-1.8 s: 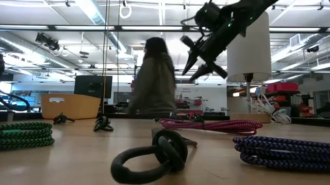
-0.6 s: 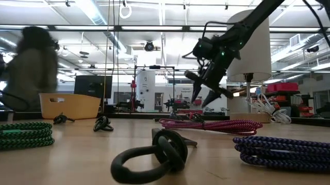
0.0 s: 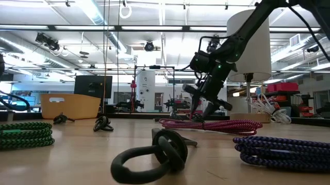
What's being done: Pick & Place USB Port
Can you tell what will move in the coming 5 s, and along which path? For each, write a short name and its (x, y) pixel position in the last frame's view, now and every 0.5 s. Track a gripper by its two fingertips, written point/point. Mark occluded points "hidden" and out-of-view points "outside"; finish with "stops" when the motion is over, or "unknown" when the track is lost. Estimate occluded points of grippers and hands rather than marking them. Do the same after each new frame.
black USB cable with red plug: (196, 118) (191, 94) (185, 69) hidden hidden hidden hidden hidden (100, 33) (82, 56) (74, 74)
robot's left gripper: outside outside outside outside outside outside outside outside (103, 32)/(104, 31) (79, 56)/(80, 56) (81, 74)/(82, 74)
robot's right gripper: (191, 115)/(201, 119) (195, 118)/(197, 119) (183, 70)/(185, 72) outside outside outside outside outside outside stops

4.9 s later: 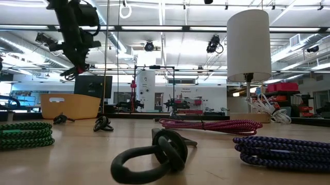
black USB cable with red plug: (74, 72) (74, 81) (74, 90) hidden hidden hidden hidden hidden hidden hidden hidden
robot's left gripper: (80, 70)/(82, 70) (81, 85)/(82, 85) (81, 88)/(83, 88) (76, 87)/(88, 89) (87, 87)/(96, 84) (91, 55)/(95, 43) (37, 34)/(24, 10) (10, 47)/outside (4, 80)/outside outside outside

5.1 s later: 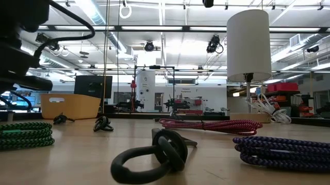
robot's left gripper: outside (27, 40)/(25, 39) outside outside outside outside outside outside outside outside outside

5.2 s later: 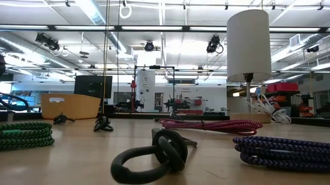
robot's right gripper: outside outside outside outside outside outside outside (205, 46)/(208, 54) (176, 72)/(180, 81) (168, 89)/(175, 98) (175, 97)/(183, 104)

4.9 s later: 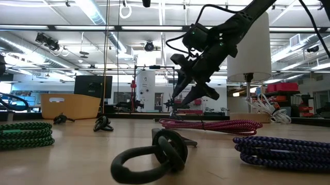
black USB cable with silver plug: (175, 116) (175, 116) (177, 77) (179, 39) (180, 8) hidden hidden hidden hidden (111, 29) (71, 52)
robot's left gripper: outside outside outside outside outside outside outside outside outside (114, 34)/(114, 34) (76, 54)/(76, 54)
robot's right gripper: (174, 96)/(182, 103) (174, 110)/(184, 117) (177, 121)/(179, 122) (172, 92)/(172, 92) outside outside outside outside outside stops

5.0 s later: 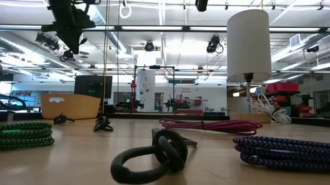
black USB cable with silver plug: (71, 52) (77, 70) (76, 84) hidden hidden hidden hidden hidden hidden hidden hidden
knotted black USB cable: (63, 119) (63, 119) (63, 119) (63, 119) (63, 119) (63, 119) (63, 119) (63, 119) (63, 119) (61, 119) (73, 83)
robot's left gripper: (76, 54)/(76, 54) (81, 73)/(81, 73) (81, 85)/(81, 85) (78, 86)/(82, 87) (83, 83)/(89, 82) (71, 59)/(80, 56) (63, 63)/(75, 62) (51, 105)/(66, 104) (49, 114)/(65, 114) (50, 122)/(64, 123) (71, 105)/(72, 105)

